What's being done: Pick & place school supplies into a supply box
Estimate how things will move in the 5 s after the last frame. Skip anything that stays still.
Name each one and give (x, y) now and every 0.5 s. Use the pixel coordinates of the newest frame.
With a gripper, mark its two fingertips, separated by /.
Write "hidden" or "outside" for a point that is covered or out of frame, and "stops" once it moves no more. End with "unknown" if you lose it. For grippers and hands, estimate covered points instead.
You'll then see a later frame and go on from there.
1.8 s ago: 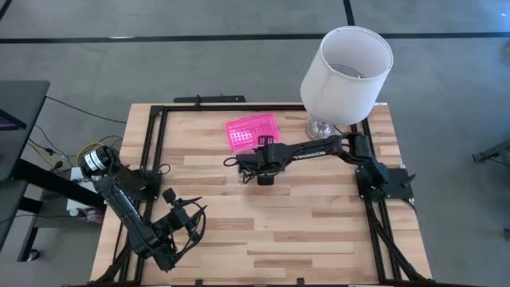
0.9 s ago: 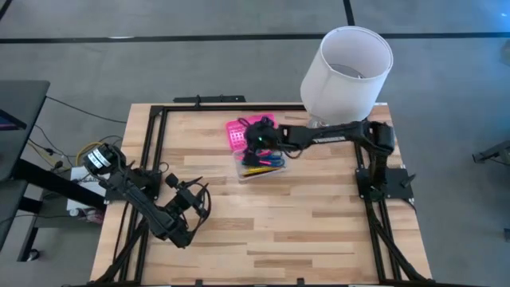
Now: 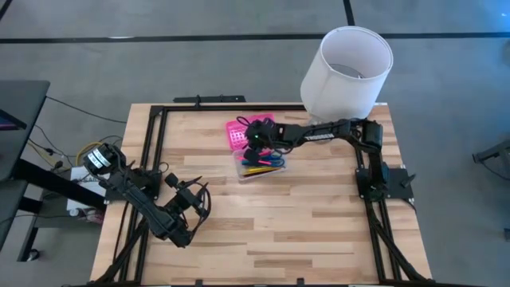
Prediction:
supply box with pink lid: (256, 147) (256, 147) (256, 147) (256, 156) (256, 165) (257, 174) (261, 183) (265, 193) stops
robot's left gripper: (202, 176)/(207, 182) (202, 177)/(207, 182) (202, 177)/(207, 183) (201, 177)/(206, 182) (201, 177)/(206, 183) (201, 177)/(206, 183) (201, 177)/(206, 183) (201, 177)/(206, 183) (201, 177)/(206, 183) (200, 171)/(205, 176) (200, 162)/(205, 166)
robot's right gripper: (249, 143)/(251, 139) (250, 143)/(252, 139) (250, 146)/(252, 142) (249, 149)/(251, 145) (249, 160)/(250, 156) (253, 182)/(253, 178) (259, 201)/(257, 197) (262, 203)/(258, 200) (259, 201)/(256, 197) (277, 207)/(277, 202) (290, 221)/(292, 216)

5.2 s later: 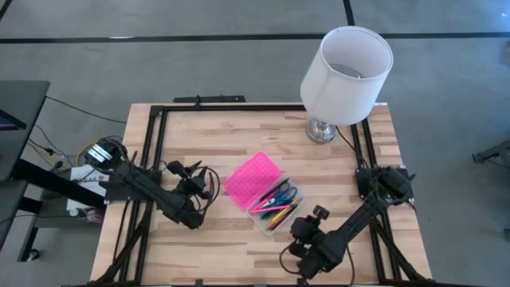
robot's left gripper: (201, 161)/(206, 166) (215, 169)/(216, 175) (224, 148)/(224, 154) (228, 148)/(227, 154) (234, 154)/(232, 159) (237, 160)/(235, 165) (240, 167)/(237, 173) (240, 168)/(237, 174) (240, 170)/(237, 175) (241, 168)/(238, 173) (242, 166)/(238, 172)

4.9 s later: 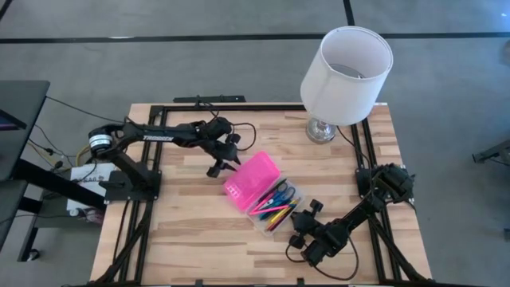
robot's left gripper: (241, 165)/(238, 171) (244, 173)/(240, 179) (241, 173)/(238, 179) (238, 179)/(234, 185) (234, 179)/(231, 185) (233, 181)/(230, 186) (234, 183)/(231, 189) (236, 182)/(233, 187) (236, 178)/(233, 184) stops

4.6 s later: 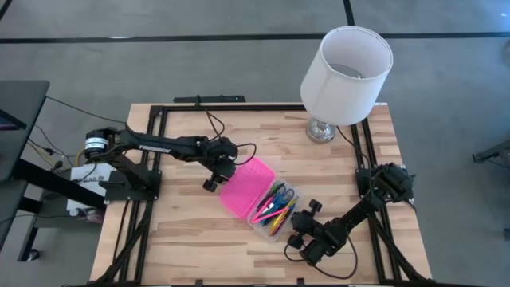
supply box with pink lid: (261, 198) (261, 199) (261, 199) (261, 200) (265, 204) (270, 207) (271, 207) (260, 206) (252, 205) stops
robot's left gripper: (237, 176)/(233, 182) (237, 175)/(233, 181) (236, 179)/(233, 185) (241, 179)/(237, 185) (249, 189)/(245, 195) (255, 197)/(251, 203) (260, 196)/(255, 203) (265, 199)/(259, 205) (265, 198)/(260, 204) (223, 183)/(220, 189) (217, 187)/(215, 193)

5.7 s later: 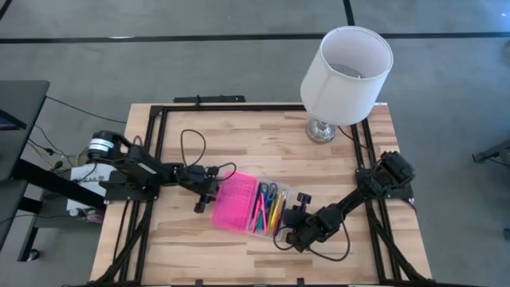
robot's left gripper: (226, 195)/(224, 201) (236, 196)/(234, 202) (247, 194)/(245, 201) (245, 194)/(242, 200) (238, 191)/(236, 198) (231, 180)/(230, 187) (235, 185)/(233, 192) (248, 194)/(245, 201) (247, 197)/(244, 204) (245, 206)/(242, 213) (248, 214)/(244, 221)
robot's right gripper: (285, 214)/(285, 211) (284, 213)/(285, 210) (283, 212)/(284, 209) (284, 213)/(284, 210) (284, 213)/(285, 210) (283, 212)/(284, 208) (280, 211)/(280, 208) (277, 207)/(277, 203) (286, 202)/(287, 199) (272, 196)/(273, 192) (269, 194)/(269, 191)

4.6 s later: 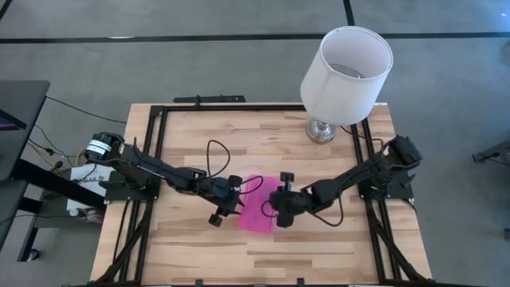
robot's left gripper: (245, 207)/(242, 214) (248, 215)/(245, 222) (248, 211)/(245, 217) (248, 207)/(245, 214) (248, 206)/(246, 213) (253, 196)/(250, 203) (251, 185)/(250, 193) (220, 156)/(222, 165) (215, 153)/(217, 161) (199, 156)/(202, 164) (195, 157)/(196, 164)
robot's right gripper: (270, 197)/(270, 194) (269, 194)/(269, 191) (267, 193)/(268, 189) (269, 193)/(269, 190) (269, 194)/(269, 191) (269, 193)/(269, 189) (270, 188)/(270, 184) (292, 178)/(291, 173) (301, 168)/(301, 164) (313, 169)/(313, 165) (315, 168)/(315, 164)

